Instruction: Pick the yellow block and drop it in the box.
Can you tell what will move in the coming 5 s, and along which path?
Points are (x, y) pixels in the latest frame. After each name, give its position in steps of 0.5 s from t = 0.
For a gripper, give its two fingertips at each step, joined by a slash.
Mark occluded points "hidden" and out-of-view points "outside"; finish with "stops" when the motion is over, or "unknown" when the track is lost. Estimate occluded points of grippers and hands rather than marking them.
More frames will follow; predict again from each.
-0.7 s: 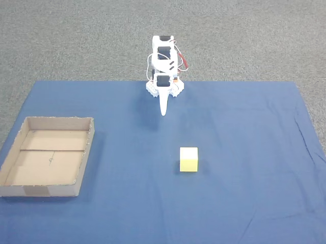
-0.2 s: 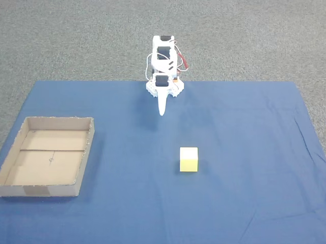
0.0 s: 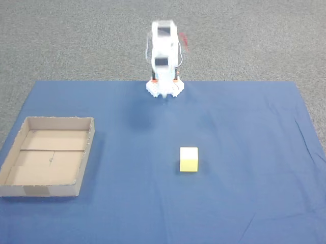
yellow block: (189, 159) (189, 159) (189, 159) (189, 157) (158, 153) (106, 147) (54, 140) (49, 151) (47, 154) stops
white robot gripper: (165, 98)/(164, 93) (180, 127)/(176, 120) (189, 149)/(185, 139) (190, 156)/(186, 147) (158, 155)/(158, 147) (104, 147)/(109, 141) (49, 139)/(60, 135) (91, 128)/(98, 125) (162, 112)/(162, 109) (163, 113)/(163, 110) (164, 114)/(164, 112)

